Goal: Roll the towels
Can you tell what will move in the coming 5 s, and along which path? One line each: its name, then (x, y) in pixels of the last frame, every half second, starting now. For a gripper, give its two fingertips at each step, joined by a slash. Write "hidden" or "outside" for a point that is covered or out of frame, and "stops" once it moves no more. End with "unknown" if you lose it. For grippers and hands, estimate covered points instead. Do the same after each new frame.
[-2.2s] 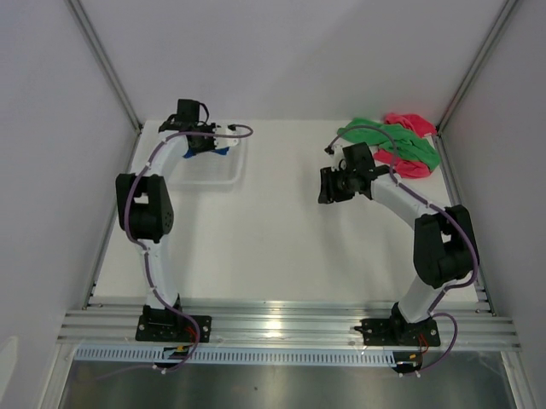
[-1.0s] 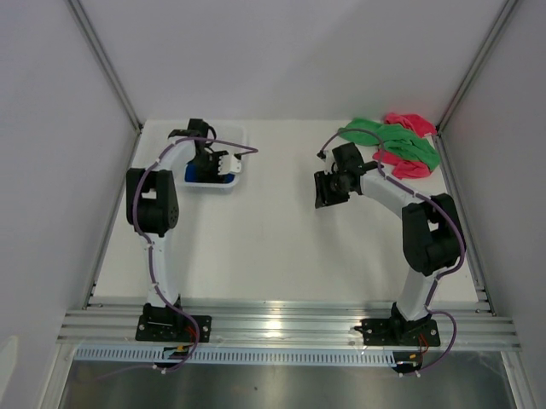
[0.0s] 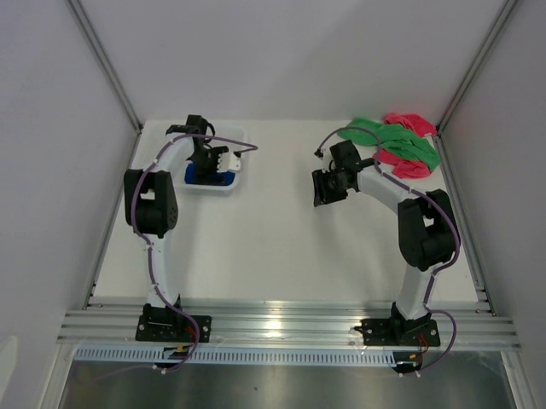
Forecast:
robot's left gripper: (214, 168)/(212, 187) (215, 165)/(212, 184) (215, 158)/(213, 178) (208, 144)/(212, 149) (201, 166)/(205, 170) (197, 156)/(205, 165) (181, 109)/(204, 127) (184, 130)/(207, 151) (209, 201)/(219, 218) (216, 191)/(226, 207) (217, 191)/(228, 208)
robot's right gripper: (315, 205)/(324, 203) (314, 205)/(323, 203) (314, 205)/(323, 203) (314, 204)/(322, 202) (311, 203)/(320, 201) (314, 201)/(323, 199) (346, 152)/(374, 146) (390, 130)/(413, 133) (412, 131)/(428, 139) (400, 142)/(415, 150) (406, 148)/(406, 148)

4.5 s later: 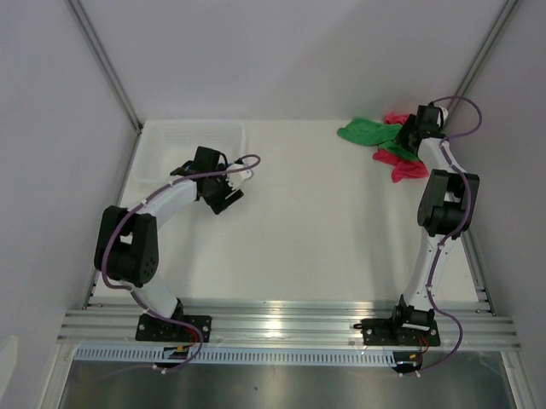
green towel: (392, 141) (392, 141) (393, 134) (357, 171) (320, 208) (296, 233) (296, 233) (296, 233) (294, 227) (290, 212) (304, 215)
robot's left gripper: (215, 192)/(226, 208) (217, 190)/(228, 206) (217, 186)/(229, 205) (214, 119)/(236, 143) (223, 127)/(243, 150) (236, 199)/(248, 219) (230, 208)/(245, 224) (221, 206)/(239, 220) (223, 204)/(241, 220) (214, 176)/(235, 193) (239, 190)/(256, 211)
robot's right gripper: (400, 142)/(415, 151) (406, 147)/(406, 147) (412, 115)/(412, 115) (395, 55)/(395, 55) (329, 133)/(332, 131) (334, 194)/(353, 192) (297, 277)/(313, 265) (306, 276)/(314, 272) (301, 270)/(301, 270) (301, 167)/(301, 167) (347, 173)/(347, 173)

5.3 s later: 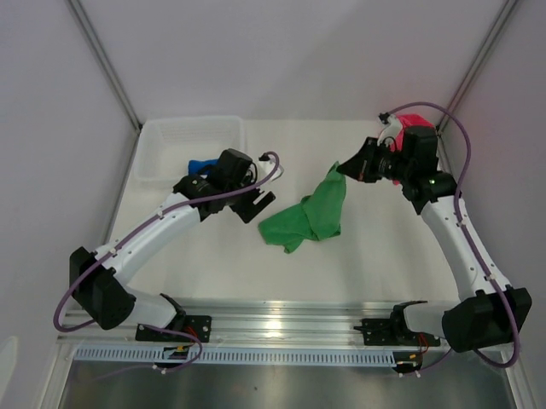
green towel: (311, 216) (311, 221) (311, 223) (311, 223) (311, 223) (312, 220) (313, 216) (324, 159) (318, 145) (311, 132) (310, 98)
robot's left gripper: (241, 191)/(257, 211) (288, 200)/(298, 216) (315, 209)/(320, 214) (305, 216)/(311, 221) (308, 210)/(314, 215) (310, 210)/(310, 211) (307, 186)/(307, 186) (274, 118)/(274, 118) (237, 65)/(237, 65) (244, 63)/(244, 63) (243, 25)/(243, 25)
robot's right gripper: (338, 169)/(338, 169) (352, 240)/(352, 240) (362, 228)/(362, 228) (363, 229)/(363, 229) (363, 230)/(363, 230) (364, 231)/(364, 231) (375, 188)/(375, 188) (402, 111)/(402, 111) (413, 65)/(413, 65) (379, 53)/(379, 53) (380, 19)/(380, 19)

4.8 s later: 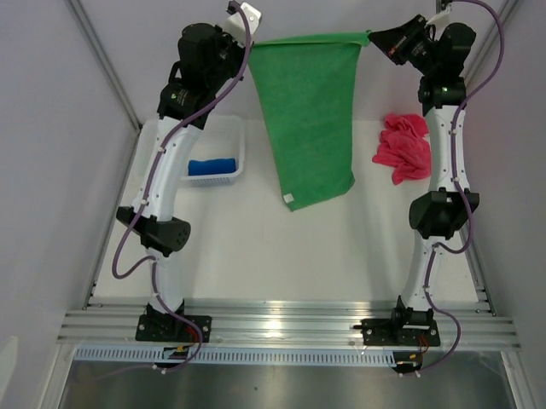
green towel: (309, 115) (310, 76) (300, 162) (296, 198) (297, 210) (299, 201) (298, 196) (298, 211) (299, 226) (299, 220) (299, 210)
robot's left gripper: (243, 46)/(243, 46) (249, 40)/(249, 40) (249, 180)/(249, 180) (242, 251)/(242, 251) (242, 265)/(242, 265) (256, 206)/(256, 206) (251, 191)/(251, 191) (240, 251)/(240, 251) (240, 267)/(240, 267) (246, 248)/(246, 248) (252, 211)/(252, 211)
robot's right gripper: (372, 35)/(372, 35) (381, 34)/(381, 34) (352, 194)/(352, 194) (346, 249)/(346, 249) (348, 257)/(348, 257) (346, 200)/(346, 200) (347, 184)/(347, 184) (355, 261)/(355, 261) (352, 292)/(352, 292) (351, 267)/(351, 267) (348, 214)/(348, 214)

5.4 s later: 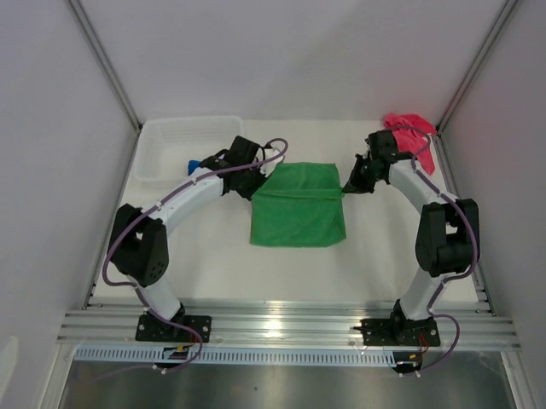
green towel: (299, 205) (300, 200) (302, 198) (302, 194) (303, 193) (303, 193) (303, 193) (303, 197) (302, 210) (301, 223) (300, 229)
robot's left gripper: (253, 192)/(253, 192) (256, 177)/(256, 177) (257, 171)/(257, 171) (257, 167)/(257, 167) (255, 158)/(263, 164) (250, 162)/(262, 171) (256, 213)/(267, 223) (261, 223)/(261, 224) (251, 235)/(251, 235) (236, 256)/(248, 268) (263, 189)/(269, 195)
robot's right gripper: (345, 191)/(345, 191) (345, 177)/(345, 177) (342, 174)/(342, 174) (341, 166)/(341, 166) (334, 160)/(341, 165) (349, 166)/(359, 171) (345, 213)/(355, 218) (349, 216)/(350, 217) (352, 241)/(352, 241) (350, 268)/(359, 271) (355, 188)/(361, 190)

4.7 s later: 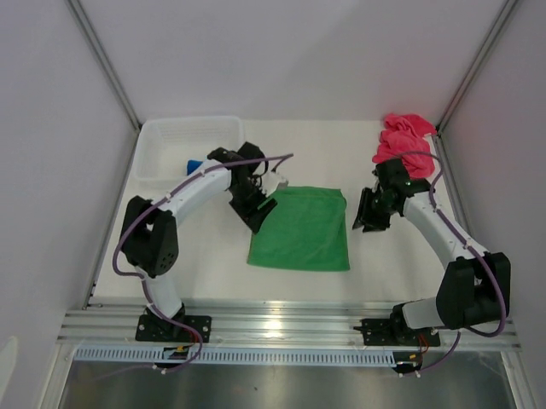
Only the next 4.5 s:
robot's left gripper: (247, 221)/(257, 232) (264, 196)/(271, 201) (261, 192)/(267, 196) (257, 194)/(263, 198) (262, 197)/(265, 199) (260, 197)/(264, 200) (257, 195)/(263, 199) (261, 197)/(265, 199) stops
robot's right gripper: (354, 227)/(362, 229) (352, 187)/(357, 188) (347, 186)/(352, 187) (344, 188)/(350, 189) (343, 192)/(349, 193) (343, 196)/(350, 198) (341, 199)/(346, 200) stops

